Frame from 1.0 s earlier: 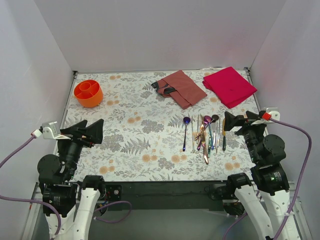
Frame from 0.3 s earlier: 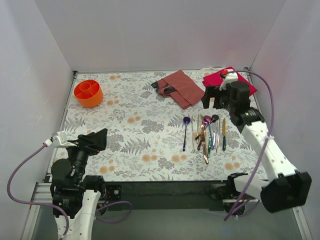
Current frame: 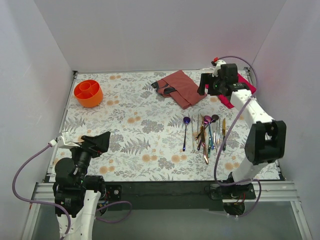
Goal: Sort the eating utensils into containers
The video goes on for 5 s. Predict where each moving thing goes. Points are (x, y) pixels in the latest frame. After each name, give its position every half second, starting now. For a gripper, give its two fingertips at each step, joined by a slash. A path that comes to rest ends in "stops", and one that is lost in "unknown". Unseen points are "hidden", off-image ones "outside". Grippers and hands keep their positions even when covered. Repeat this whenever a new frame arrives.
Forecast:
rust-colored cloth apron with dark straps: (180, 89) (180, 89) (180, 89) (184, 86) (201, 83) (199, 85) (198, 86) (197, 86) (187, 93) (139, 158) (140, 165)
left gripper: (110, 132)/(82, 136) (107, 132)/(79, 137) (106, 129)/(77, 133) (106, 127)/(78, 129) (107, 124)/(80, 126) (108, 122)/(82, 122) (108, 121)/(81, 121) (105, 120)/(77, 121) (101, 119)/(72, 122) (95, 116)/(70, 120) (83, 121)/(63, 127)
right gripper: (199, 94)/(210, 95) (201, 90)/(210, 91) (202, 94)/(209, 94) (207, 80)/(210, 81) (221, 71)/(224, 73) (207, 79)/(216, 82) (192, 82)/(201, 84) (188, 80)/(196, 81) (176, 93)/(184, 96) (131, 158)/(139, 171) (191, 117)/(201, 117)

